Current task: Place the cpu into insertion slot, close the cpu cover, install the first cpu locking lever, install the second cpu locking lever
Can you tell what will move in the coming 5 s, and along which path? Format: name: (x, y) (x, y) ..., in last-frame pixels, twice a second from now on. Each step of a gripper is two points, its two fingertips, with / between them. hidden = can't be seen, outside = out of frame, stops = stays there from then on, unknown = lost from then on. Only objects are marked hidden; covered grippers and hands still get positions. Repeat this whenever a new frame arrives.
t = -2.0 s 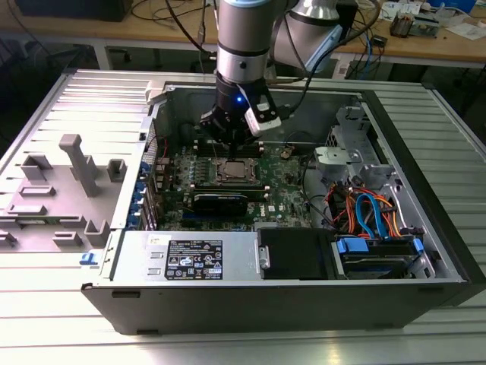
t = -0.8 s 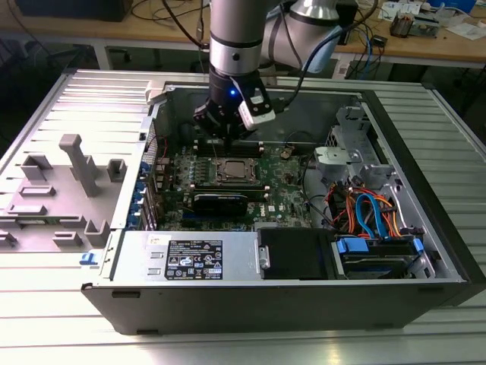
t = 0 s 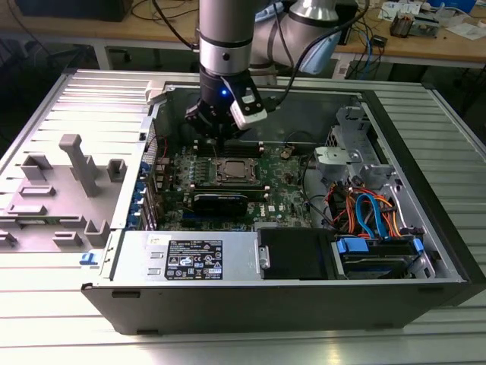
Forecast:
gripper: (219, 151)/(219, 151) (217, 152)/(216, 152) (210, 152)/(210, 152) (205, 152)/(204, 152) (205, 149)/(205, 149) (204, 148)/(204, 148) (204, 147)/(203, 147) (204, 145)/(204, 145) stops

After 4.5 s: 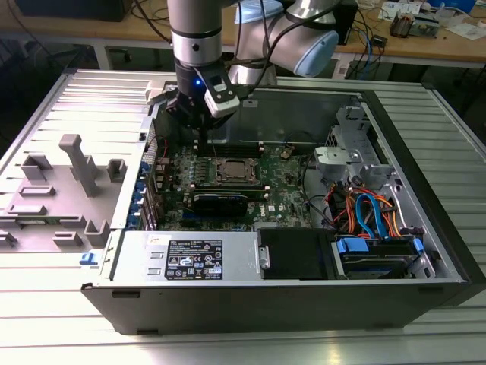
metal cpu locking lever: (215, 151) (215, 150) (216, 150) (216, 150) (216, 150) (216, 150) (216, 150) (216, 150) (217, 150) (221, 150) (229, 151)
gripper: (203, 142)/(203, 142) (206, 142)/(205, 142) (208, 142)/(207, 142) (209, 142)/(209, 142) (211, 142)/(211, 142) (213, 142)/(212, 142) (211, 142)/(211, 142) (209, 142)/(208, 142) (210, 140)/(210, 140) (214, 140)/(214, 140) (218, 141)/(217, 141)

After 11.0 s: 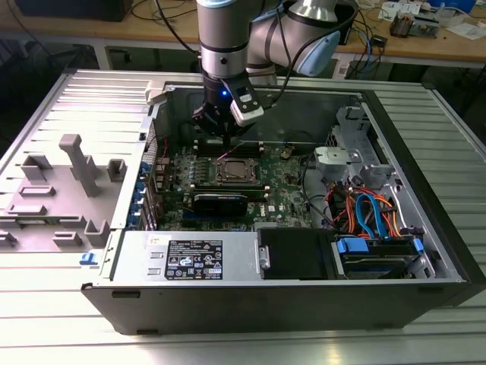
gripper: (226, 148)/(226, 148) (226, 147)/(226, 147) (227, 148)/(227, 148) (229, 149)/(229, 149) (231, 150)/(231, 150) (233, 151)/(233, 151) (235, 152)/(235, 152) (237, 153)/(236, 153) (238, 153)/(237, 153) stops

